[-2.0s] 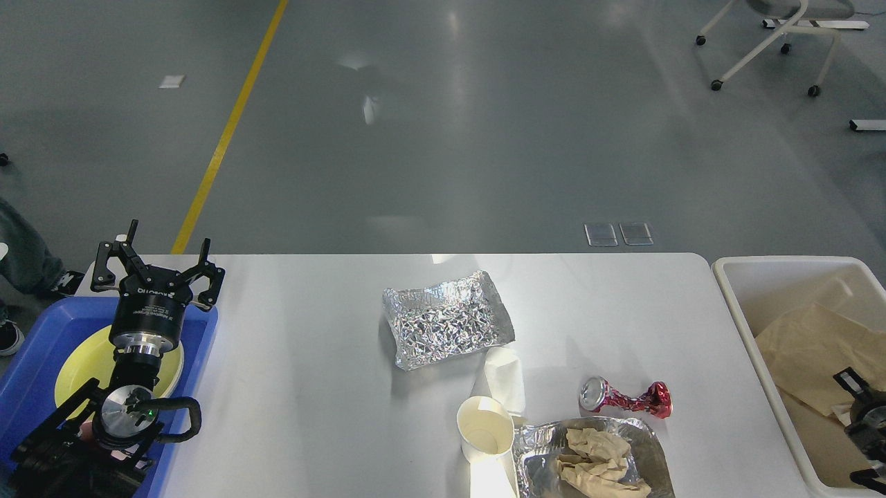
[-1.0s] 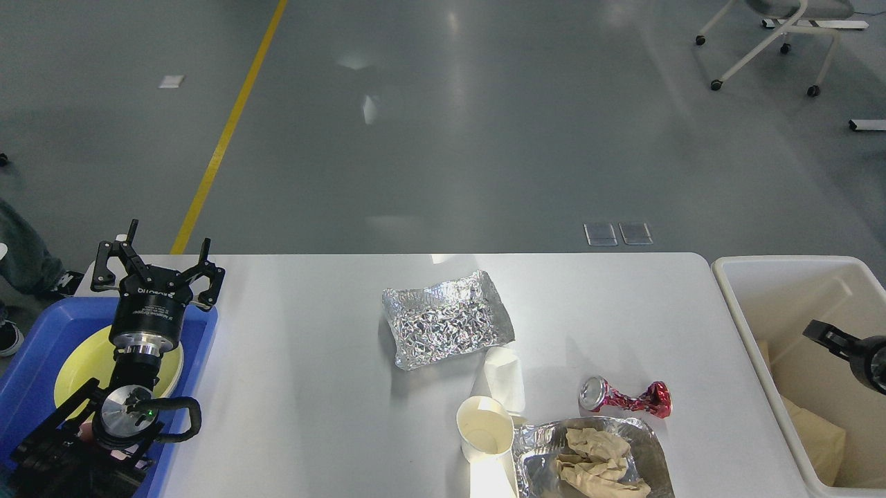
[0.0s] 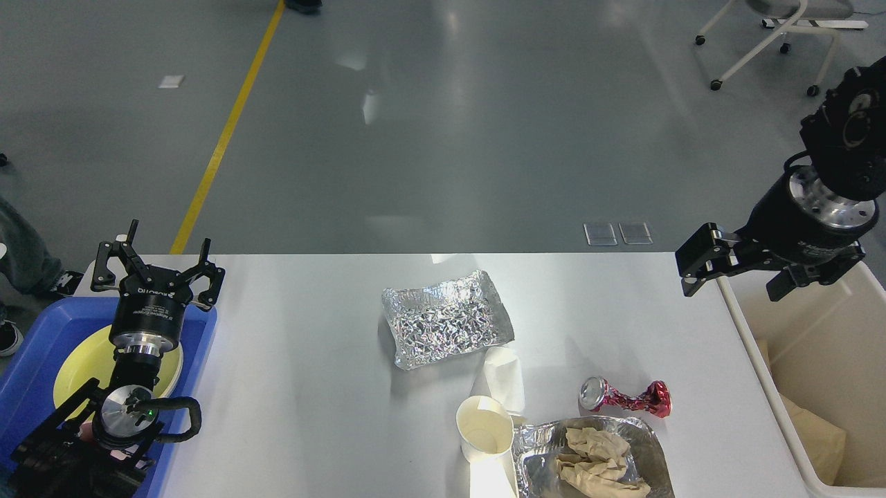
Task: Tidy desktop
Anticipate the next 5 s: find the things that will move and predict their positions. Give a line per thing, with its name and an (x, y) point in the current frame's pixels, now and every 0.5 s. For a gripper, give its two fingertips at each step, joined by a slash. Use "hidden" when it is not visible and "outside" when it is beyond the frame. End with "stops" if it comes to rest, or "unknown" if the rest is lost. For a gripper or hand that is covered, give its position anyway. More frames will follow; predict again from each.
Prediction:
crumpled brown paper: (601, 465) (601, 465) (601, 465) (601, 465) (601, 465) (598, 467) (599, 472) (597, 480) (609, 480) (643, 411) (701, 350)
robot's right gripper: (689, 291)/(766, 295) (620, 333)/(697, 322) (632, 332)/(708, 328) (623, 375)/(692, 373) (581, 449)/(642, 442) (550, 459)/(606, 457) (561, 461)/(598, 458) (585, 472)/(585, 472) (594, 471)/(594, 471) (625, 392)/(625, 392) (701, 319)/(701, 319)

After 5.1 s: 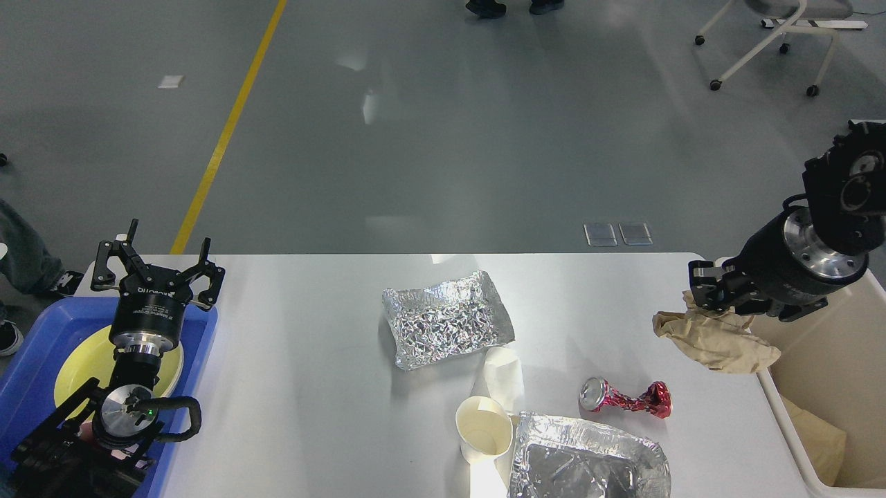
crumpled brown paper: (716, 338) (782, 346) (849, 354) (846, 382) (834, 394) (811, 391) (790, 386) (785, 379) stops
robot's right gripper: (702, 315)/(702, 315) (792, 294)/(792, 294) (867, 335)/(867, 335) (843, 375)/(843, 375) (840, 387)/(840, 387) (819, 371)/(872, 411) (803, 363)/(855, 402) (774, 306)/(839, 322) (705, 287)/(776, 293) (653, 330)/(727, 318) (658, 337)/(733, 333)

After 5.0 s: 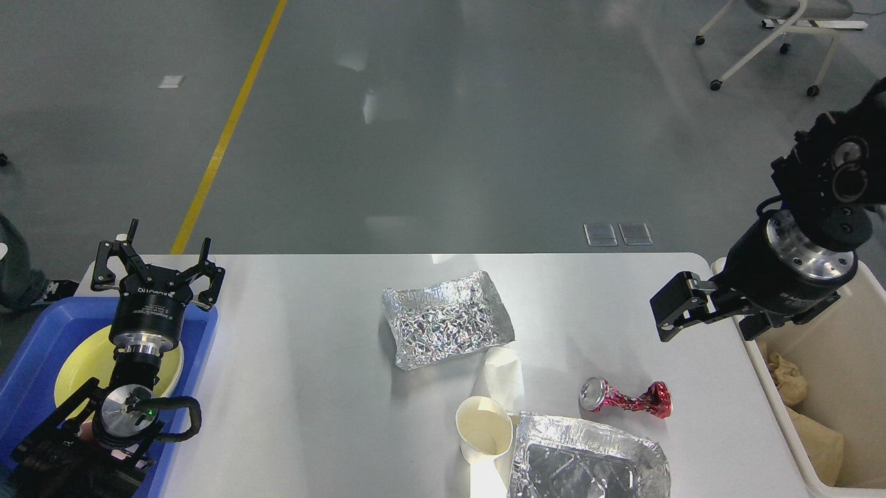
smooth foil tray: (588, 461) (588, 461) (588, 461) (589, 459) (599, 453) (604, 431) (630, 366) (669, 315) (762, 289) (825, 311) (828, 353)
robot's right gripper: (660, 336)/(735, 335) (663, 427)/(730, 445) (640, 492)/outside outside outside outside (692, 387)/(692, 387) (741, 343)/(741, 343) (843, 328)/(843, 328) outside (877, 408)/(877, 408)

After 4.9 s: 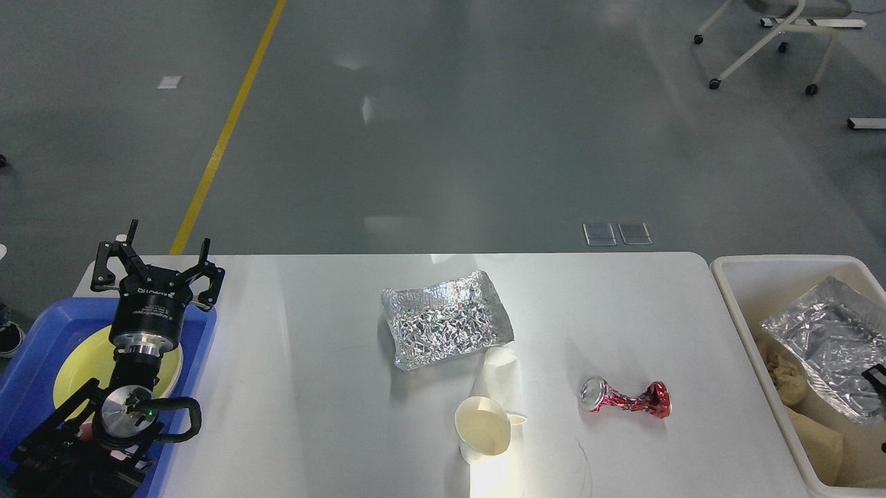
smooth foil tray: (835, 349) (823, 363) (817, 377) (802, 406) (804, 413) (804, 414) (804, 414) (804, 414) (804, 414) (804, 414) hidden
robot's right gripper: outside (846, 411)/(846, 411) (834, 396)/(881, 446) (842, 377)/outside (795, 277)/(862, 296) (677, 233)/(751, 226) (622, 303)/(706, 278) (589, 290)/(670, 271) (441, 278)/(499, 279) (424, 306)/(458, 353) (426, 330)/(442, 380)

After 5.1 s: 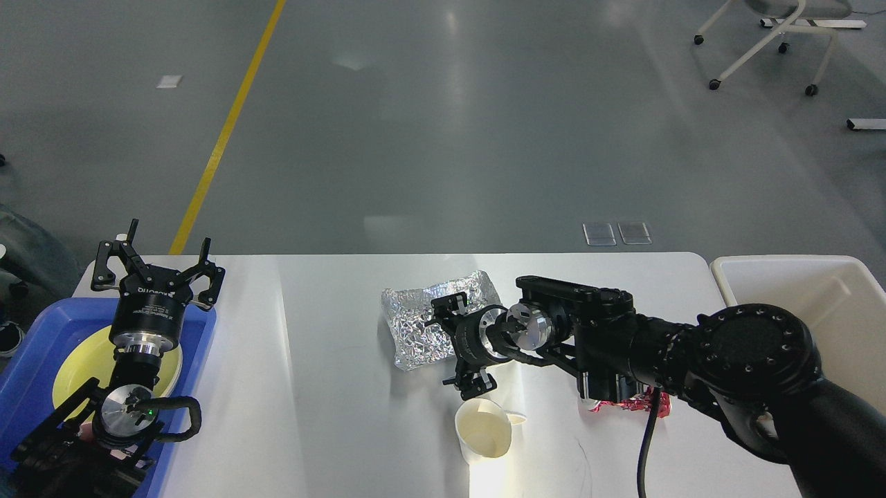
crinkled foil tray: (447, 321) (447, 321) (447, 321) (447, 321) (445, 320) (449, 291) (474, 252) (545, 275) (616, 299) (795, 292) (840, 341)
robot's right gripper: (429, 333)/(444, 381) (433, 347)/(441, 375) (444, 350)/(448, 366) (448, 356)/(451, 365) (448, 362)/(448, 362) (434, 313)/(434, 313) (506, 282)/(506, 282) (583, 301)/(583, 301) (648, 314)/(648, 314) (858, 313)/(858, 313) outside

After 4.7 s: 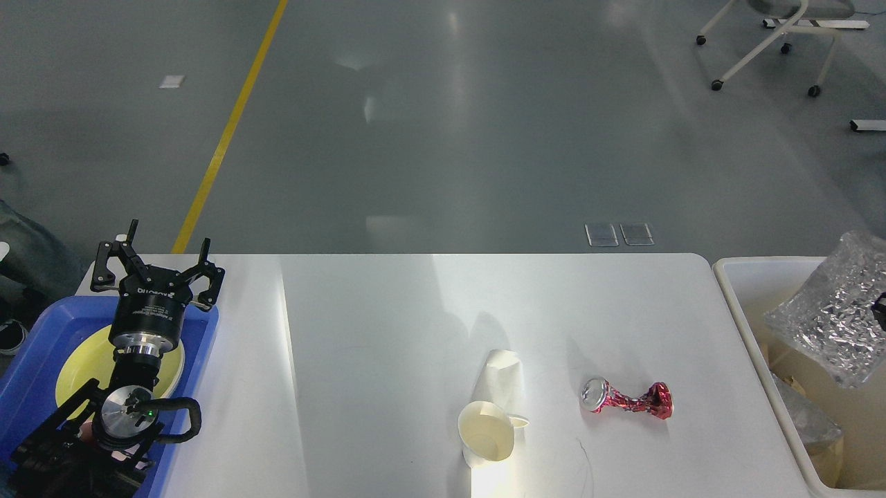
crinkled foil tray: (840, 308) (839, 363) (837, 391) (826, 388) (810, 379) (795, 369) stops
robot's right gripper: outside outside (862, 435)/(862, 435) (844, 404)/outside (833, 356)/outside (780, 290)/(848, 305) (682, 278)/(758, 275) (632, 319)/(715, 301) (597, 326)/(678, 313) (484, 368)/(550, 362) (482, 420)/(533, 410)

